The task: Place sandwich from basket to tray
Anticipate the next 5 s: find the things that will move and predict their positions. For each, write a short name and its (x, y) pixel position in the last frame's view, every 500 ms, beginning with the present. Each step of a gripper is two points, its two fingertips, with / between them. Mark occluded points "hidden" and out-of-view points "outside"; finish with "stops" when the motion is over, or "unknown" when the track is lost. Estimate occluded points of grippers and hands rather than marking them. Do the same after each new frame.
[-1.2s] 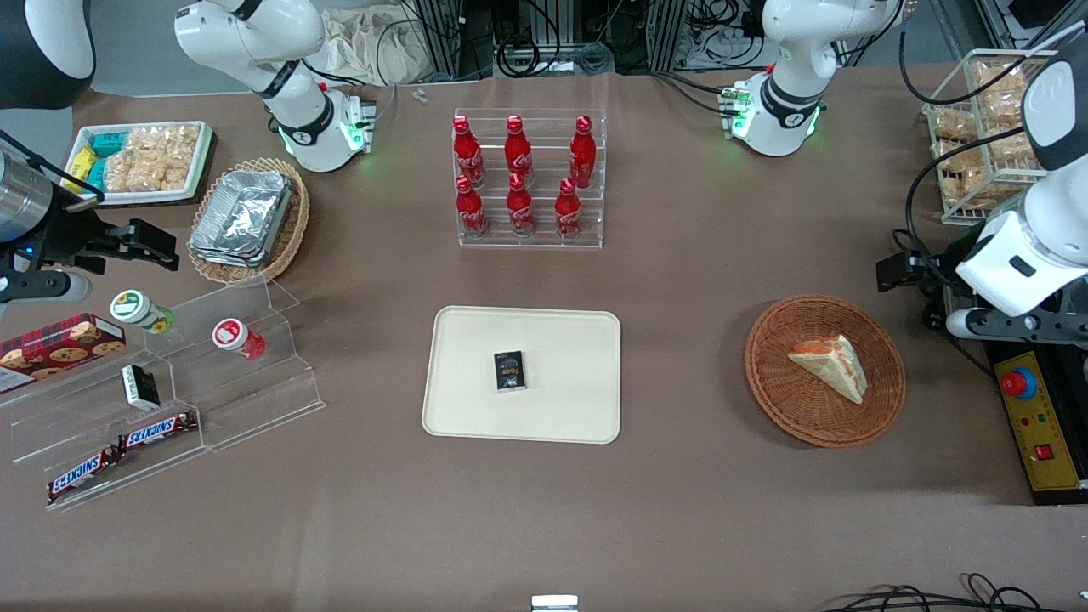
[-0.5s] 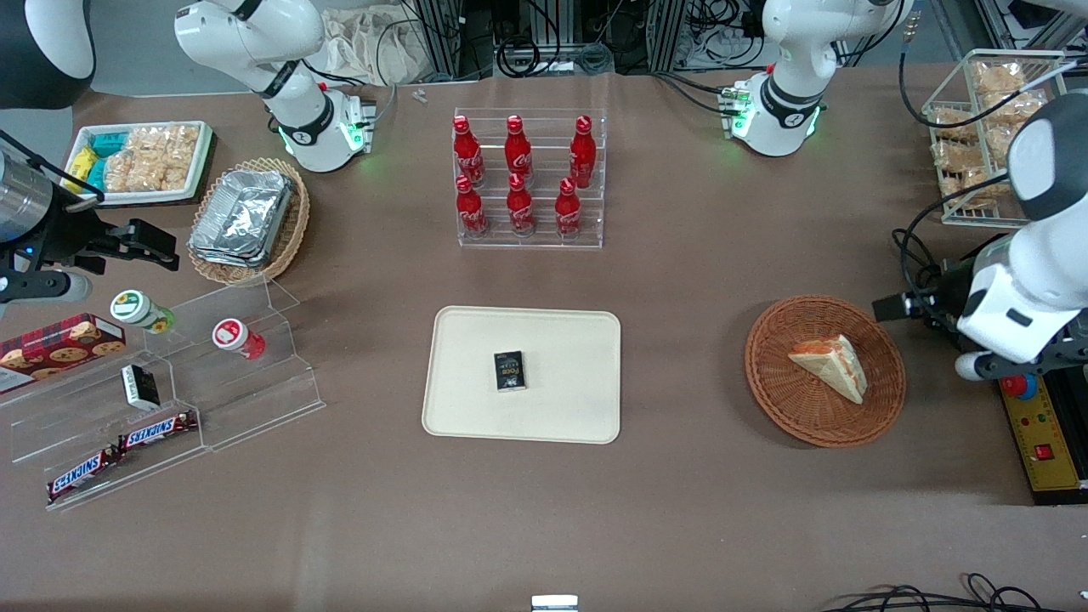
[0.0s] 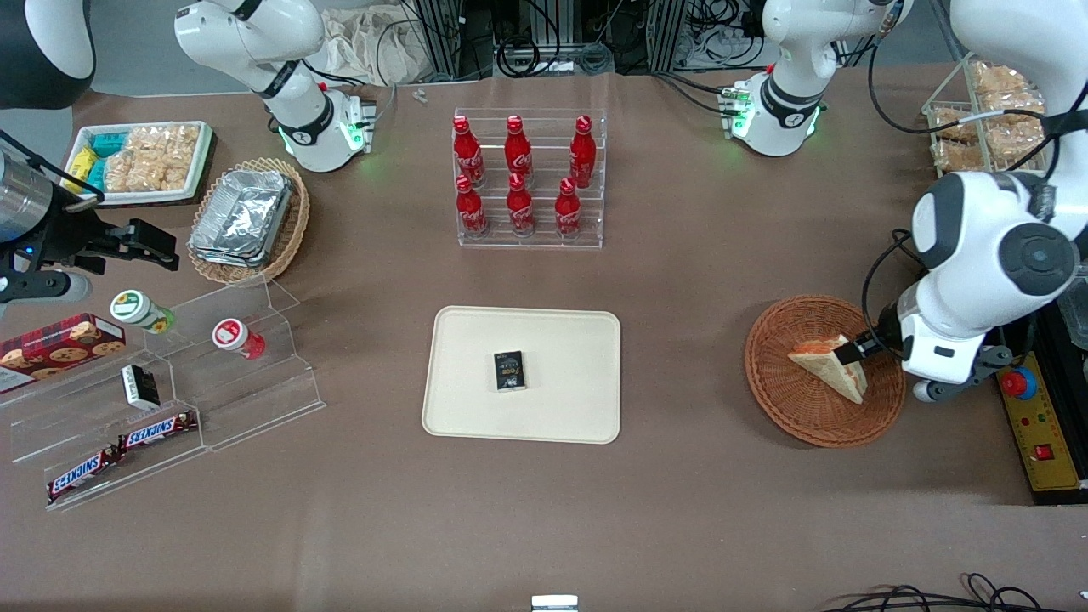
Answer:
wrapped triangular sandwich: (833, 365) (833, 365) (833, 365) (835, 369) (849, 369) (816, 360) hidden hidden hidden hidden (581, 374)
gripper: (849, 364)/(894, 338) (835, 372)/(872, 343) (829, 373)/(862, 344) (833, 382)/(846, 365) (852, 378)/(859, 371) (835, 365)/(846, 359) (621, 346)/(632, 344) (595, 370)/(603, 371) (570, 373)/(596, 375) (601, 379)/(653, 372) (759, 341)/(819, 331)

